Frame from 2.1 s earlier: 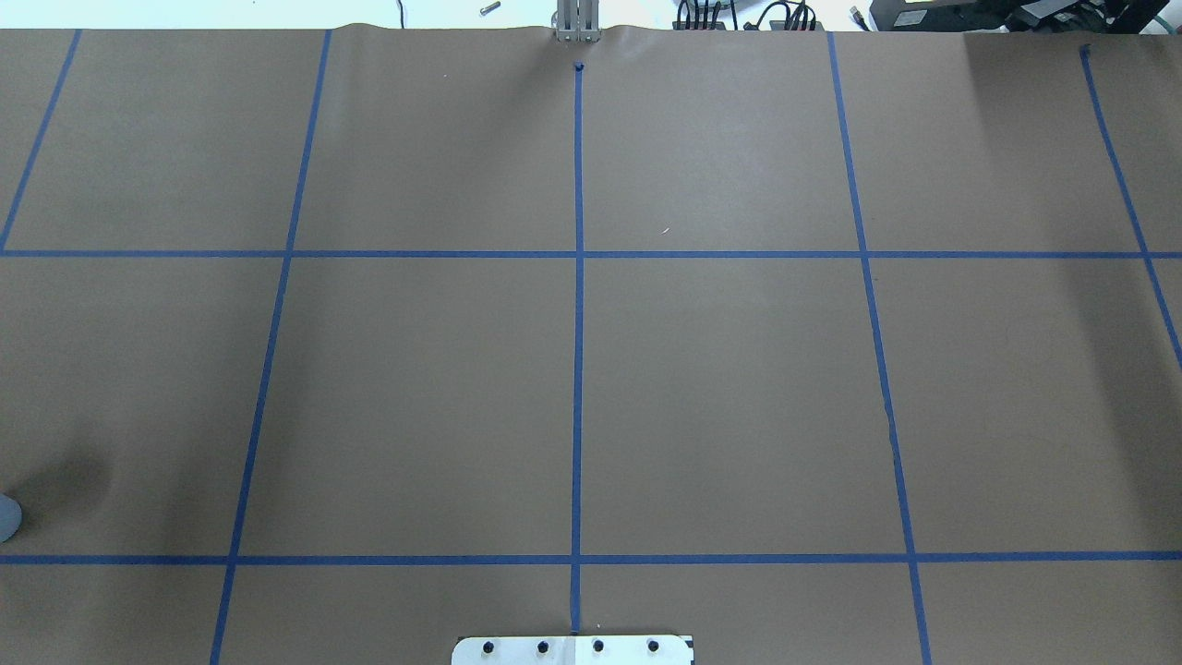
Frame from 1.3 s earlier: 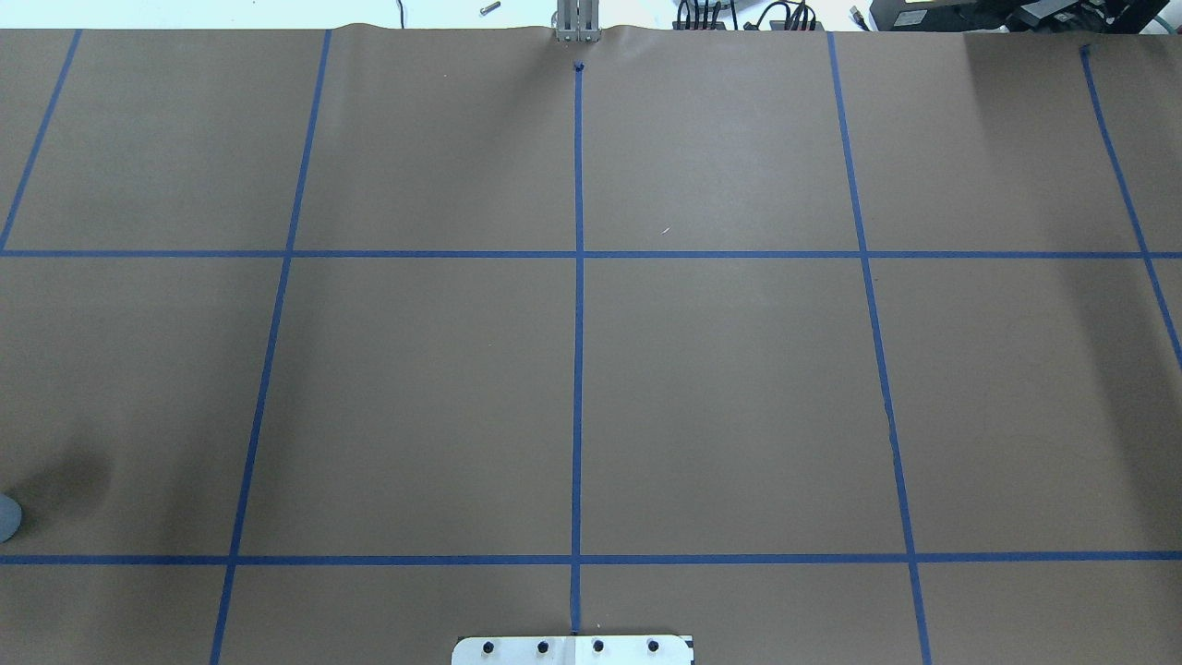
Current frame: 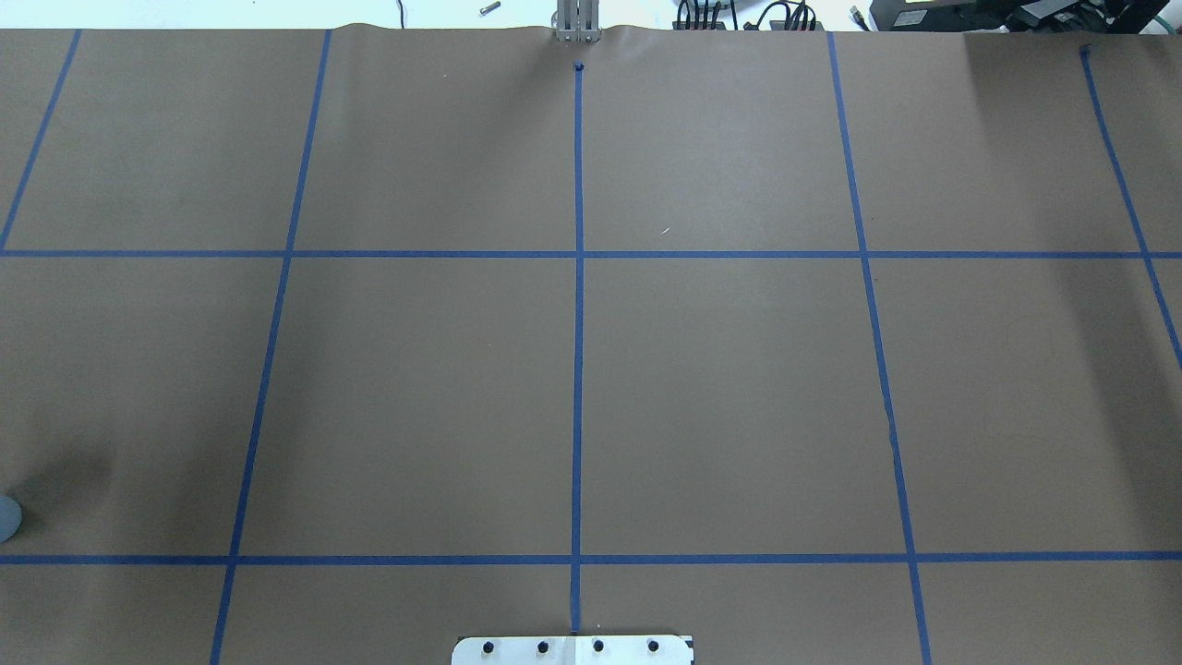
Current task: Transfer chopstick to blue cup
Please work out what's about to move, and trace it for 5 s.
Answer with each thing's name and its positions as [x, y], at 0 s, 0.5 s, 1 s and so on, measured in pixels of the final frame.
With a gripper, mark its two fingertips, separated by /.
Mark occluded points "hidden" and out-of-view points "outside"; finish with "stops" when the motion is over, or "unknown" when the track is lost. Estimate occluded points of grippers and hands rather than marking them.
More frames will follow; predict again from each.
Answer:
blue cup: [4, 515] [4, 515] [4, 515] [4, 515] [4, 515] [4, 515] [4, 515] [4, 514] [11, 494] [65, 403] [178, 271]
robot's left gripper: outside outside outside outside outside outside outside outside outside [4, 416]/[7, 416] [124, 261]/[127, 260]

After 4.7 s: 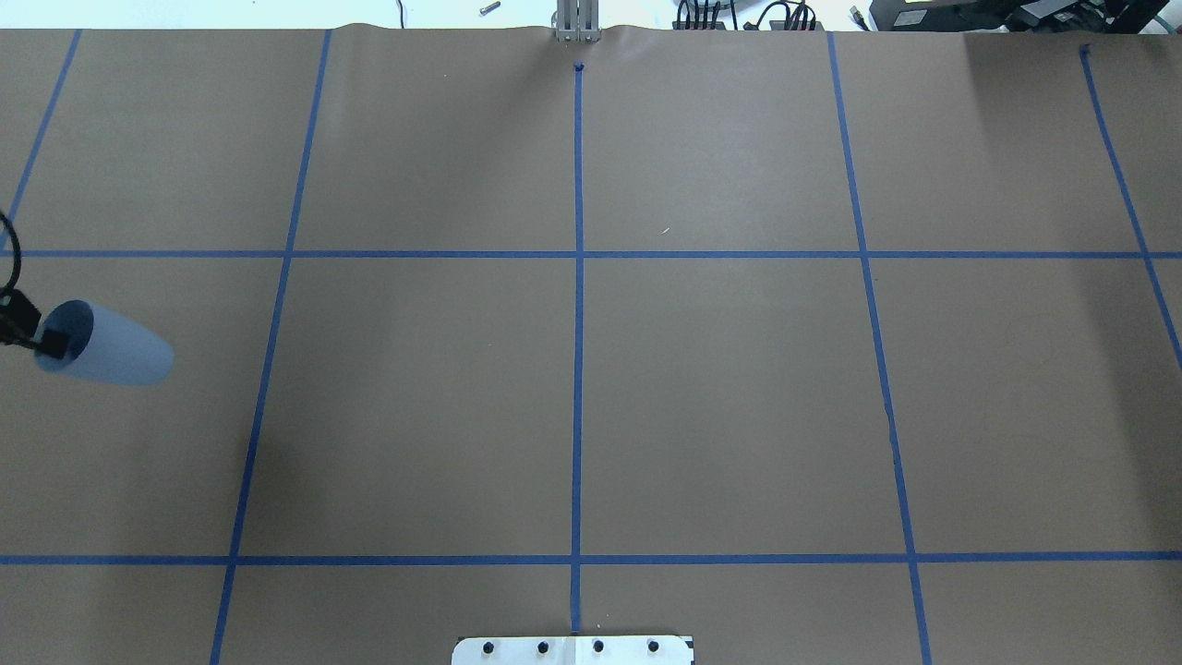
blue cup: [103, 344] [249, 202] [399, 151] [513, 195] [566, 254] [569, 268] stops
robot's left gripper: [58, 350]/[61, 349] [193, 182]/[196, 182] [358, 148]/[362, 147] [501, 204]/[504, 203] [536, 261]/[539, 260] [538, 268]/[541, 267] [536, 269]/[552, 266] [510, 233]/[580, 217] [503, 201]/[576, 182] [488, 193]/[563, 174] [478, 194]/[554, 175]

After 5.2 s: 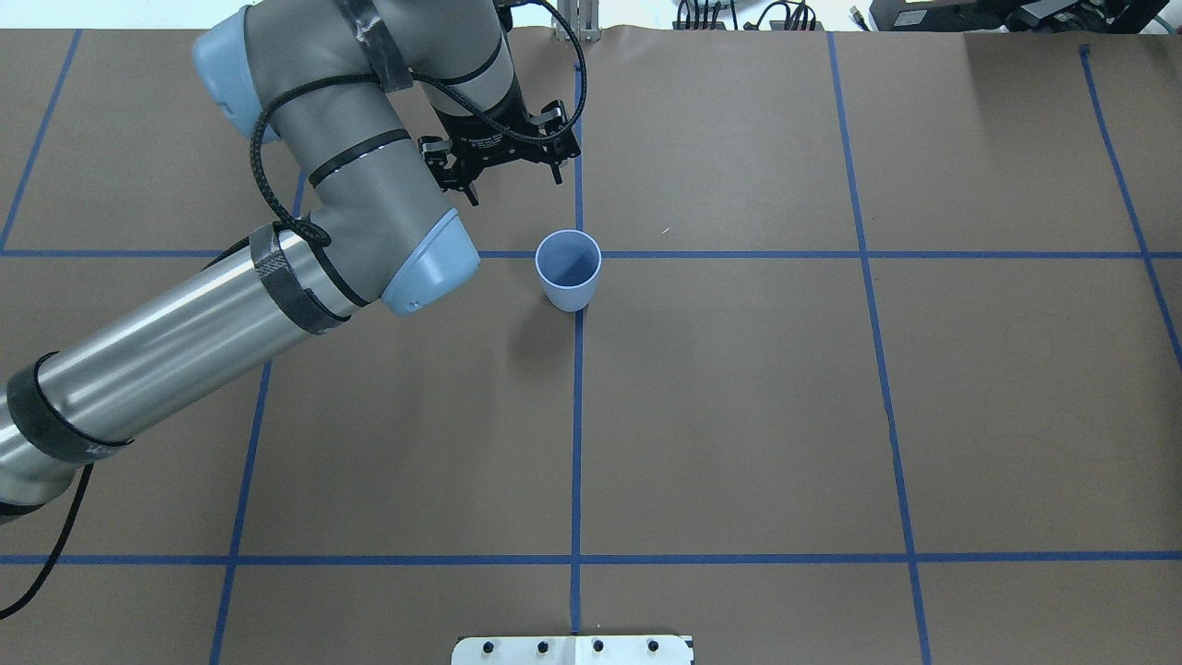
robot's left gripper: [476, 196]/[552, 177] [470, 199]/[545, 181] [468, 200]/[543, 181] [466, 202]/[541, 183] [467, 202]/[541, 183] [469, 202]/[543, 183] [469, 202]/[543, 184] [468, 207]/[543, 188] [468, 208]/[542, 189] [446, 199]/[521, 183] [282, 104]/[359, 110]

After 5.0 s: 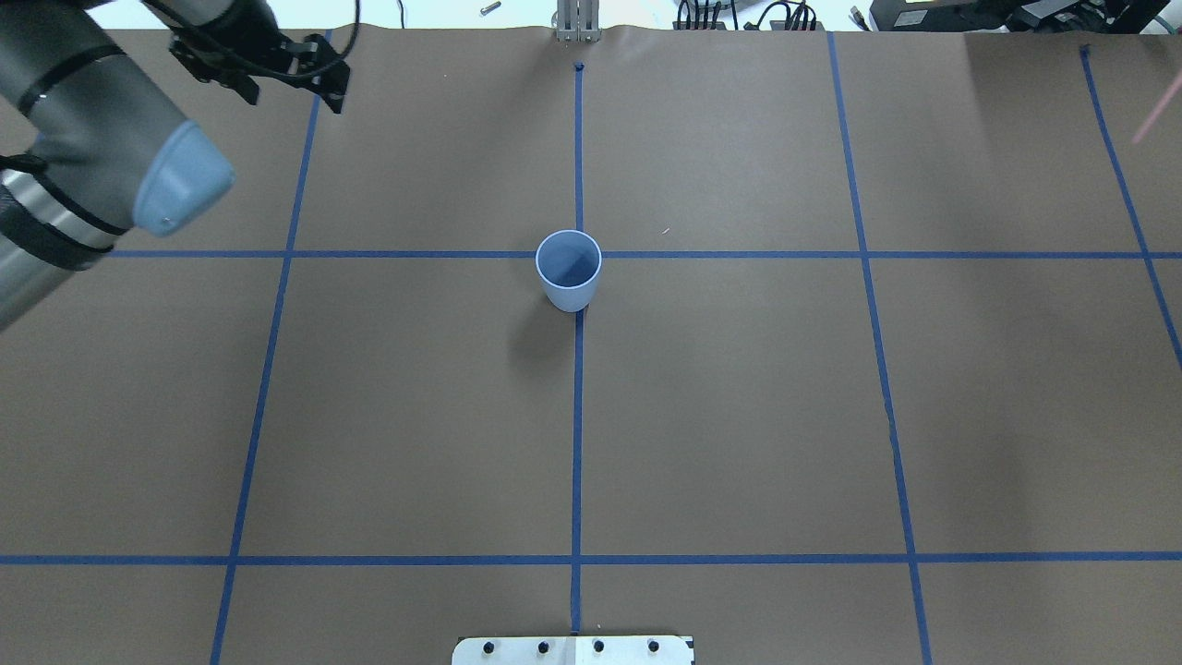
pink chopstick: [1164, 102] [1000, 78] [820, 129] [640, 179] [599, 173] [575, 175] [572, 204] [576, 215] stops
robot's left gripper: [270, 100]/[347, 107] [44, 55]/[124, 75] outside/[4, 85] outside outside outside outside outside outside outside outside
robot's right gripper: outside outside [721, 74]/[730, 75] [638, 113]/[646, 114] [590, 95]/[599, 96] [569, 118]/[577, 118] [568, 155]/[576, 155] [569, 163]/[578, 163] [542, 142]/[595, 141] [643, 92]/[723, 102] [1015, 63]/[1080, 73]

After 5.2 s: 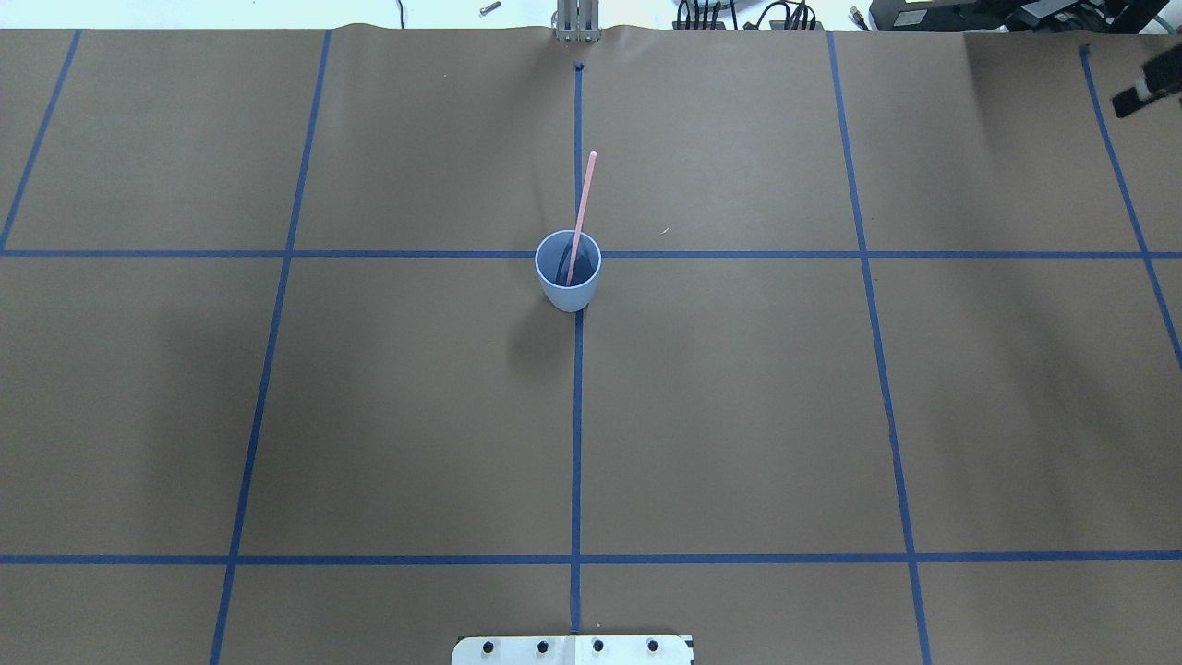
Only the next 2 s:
robot's right gripper: [1105, 103]/[1167, 103] outside outside outside outside

